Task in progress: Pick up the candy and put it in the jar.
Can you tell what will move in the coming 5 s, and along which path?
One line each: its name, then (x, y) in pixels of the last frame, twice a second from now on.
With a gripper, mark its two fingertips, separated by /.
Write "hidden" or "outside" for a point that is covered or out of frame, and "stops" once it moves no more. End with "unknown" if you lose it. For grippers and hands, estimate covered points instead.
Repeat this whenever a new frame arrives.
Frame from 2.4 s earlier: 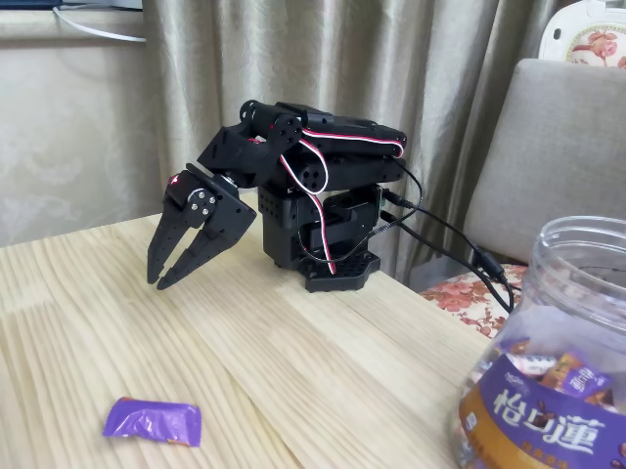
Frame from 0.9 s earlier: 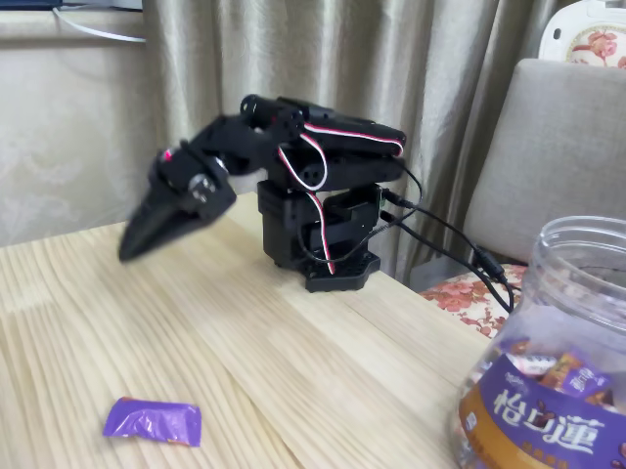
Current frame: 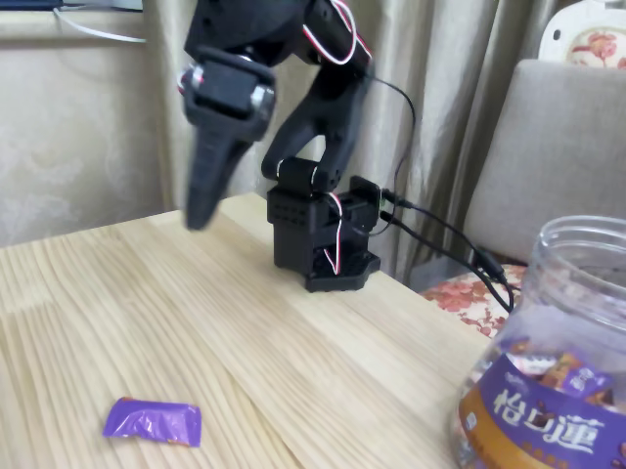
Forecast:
black robot gripper: (195, 228)/(199, 226) (180, 319)/(184, 313) (132, 334)/(150, 317) (125, 352)/(148, 331) (130, 388)/(155, 363) (139, 407)/(163, 382) (150, 415)/(172, 390) (158, 420)/(177, 395) (163, 439)/(183, 404) (145, 427)/(163, 399) (120, 433)/(144, 404)

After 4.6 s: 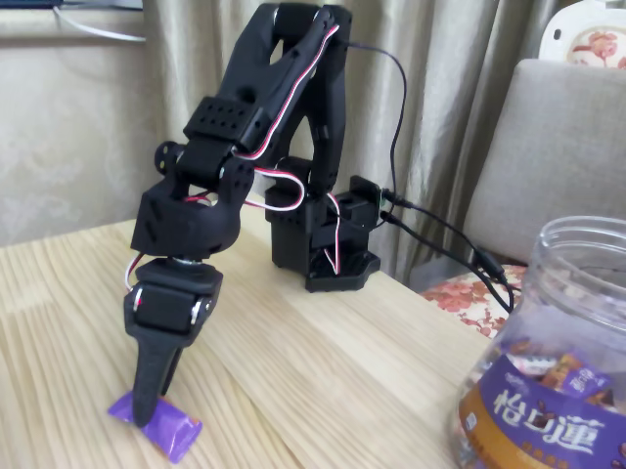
purple wrapped candy: (156, 424) (151, 427) (150, 423) (150, 424) (149, 425) (150, 423) (157, 414) (155, 404) stops
black robot gripper: (141, 425)/(159, 399) (115, 436)/(141, 405) (108, 437)/(135, 406) (119, 433)/(144, 403) (133, 432)/(157, 403) (145, 444)/(169, 413) (149, 444)/(170, 415) (156, 414)/(174, 388) (192, 411)/(198, 385) (164, 414)/(170, 387) (165, 417)/(171, 392)

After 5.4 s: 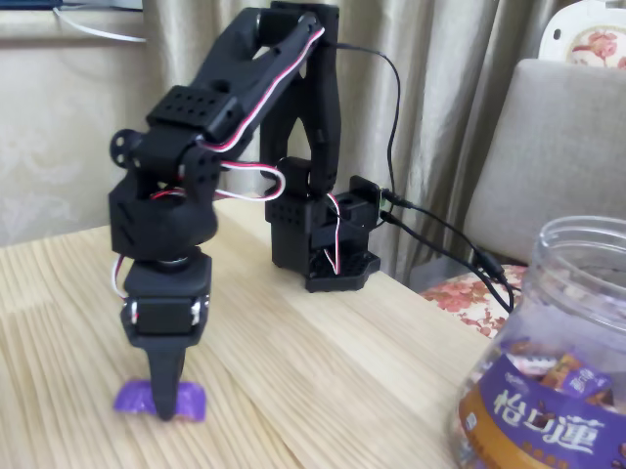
purple wrapped candy: (160, 401) (167, 383) (173, 366) (210, 311) (266, 233) (408, 199) (527, 158) (589, 120) (620, 104) (621, 207) (616, 340)
black robot gripper: (165, 419)/(172, 396) (163, 402)/(170, 383) (161, 384)/(168, 370) (194, 332)/(198, 321) (250, 257)/(248, 246) (409, 224)/(398, 224) (541, 183)/(524, 191) (604, 142)/(591, 153) (622, 117)/(620, 130) (624, 133)/(624, 149) (624, 158)/(624, 179)

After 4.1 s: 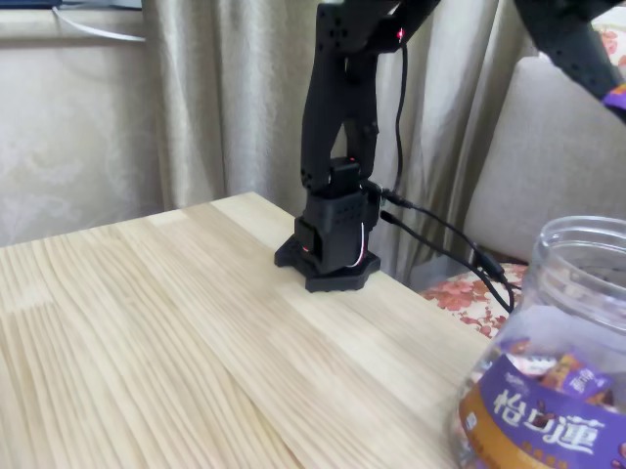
purple wrapped candy: (624, 101) (620, 233) (614, 366) (612, 391) stops
black robot gripper: (624, 112)/(624, 125) (624, 138)/(624, 155) (624, 163)/(624, 185) (624, 217)/(589, 231) (133, 199)/(143, 192) (22, 168)/(24, 171) (31, 266)/(34, 269) (87, 317)/(95, 321) (113, 319)/(119, 323) (134, 291)/(138, 296) (138, 279)/(142, 285)

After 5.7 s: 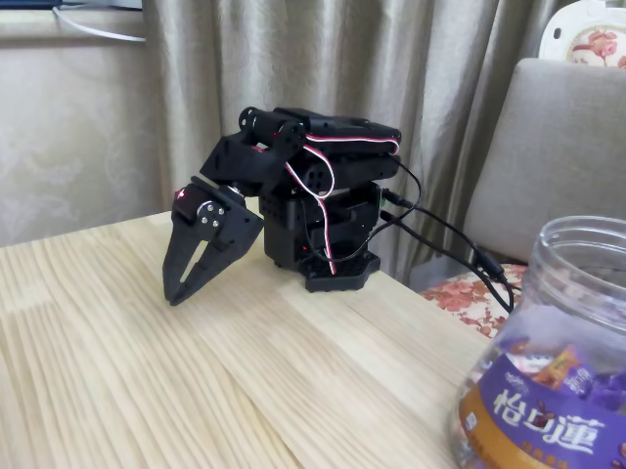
purple and orange wrapped candy: hidden (258, 397) (226, 354) (226, 354) (226, 354) (226, 354) (226, 354) (226, 354) (226, 354) (227, 354) (217, 340)
black robot gripper: (167, 299)/(172, 304) (164, 296)/(168, 301) (168, 277)/(172, 281) (187, 266)/(193, 263) (199, 302)/(211, 287) (191, 335)/(208, 313) (195, 349)/(210, 318) (204, 352)/(219, 323) (207, 359)/(223, 330) (210, 366)/(223, 341) (203, 352)/(215, 329)

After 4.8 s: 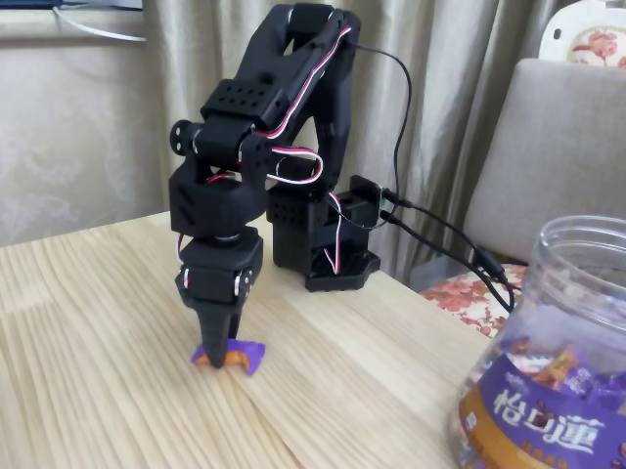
purple and orange wrapped candy: (229, 356) (199, 317) (175, 266) (322, 166) (569, 101) (610, 146) (622, 227) hidden hidden hidden hidden
black robot gripper: (217, 367)/(228, 345) (183, 328)/(195, 306) (158, 277)/(170, 257) (319, 170)/(311, 159) (591, 100)/(533, 102) (616, 142)/(598, 145) (624, 211)/(599, 216) (460, 228)/(432, 233) (184, 198)/(182, 201) (109, 243)/(114, 246) (141, 282)/(148, 287)

